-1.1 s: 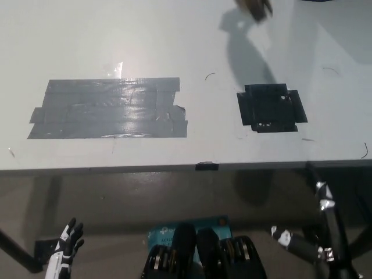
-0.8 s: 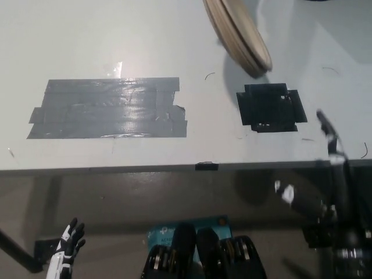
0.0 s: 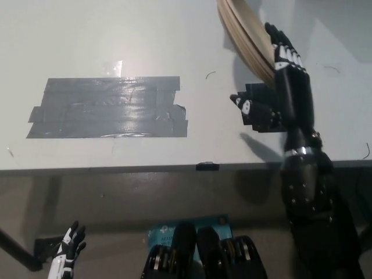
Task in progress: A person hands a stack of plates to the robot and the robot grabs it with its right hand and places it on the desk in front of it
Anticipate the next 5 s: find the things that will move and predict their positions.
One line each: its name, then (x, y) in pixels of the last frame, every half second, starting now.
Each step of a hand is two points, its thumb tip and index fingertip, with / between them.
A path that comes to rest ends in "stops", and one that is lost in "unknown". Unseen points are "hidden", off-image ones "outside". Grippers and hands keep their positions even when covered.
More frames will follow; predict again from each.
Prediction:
stack of beige paper plates: (252, 40) (243, 33) (242, 26) (249, 23) (250, 22) (276, 8) (294, 23) (260, 92) (262, 99) (249, 91) (249, 91)
left robot hand: (85, 244)/(77, 221) (85, 244)/(77, 221) (85, 242)/(78, 220) (86, 240)/(78, 218) (87, 237)/(79, 215) (87, 235)/(78, 213) (85, 231)/(76, 210) (85, 232)/(77, 210) (86, 230)/(78, 208) stops
right robot hand: (231, 96)/(267, 24) (233, 77)/(257, 13) (253, 50)/(270, 3) (256, 39)/(268, 15) (255, 36)/(272, 15) (276, 19)/(304, 0) (301, 36)/(322, 17) (276, 109)/(266, 91) (262, 121)/(254, 106) (259, 127)/(241, 91) (282, 138)/(265, 80)

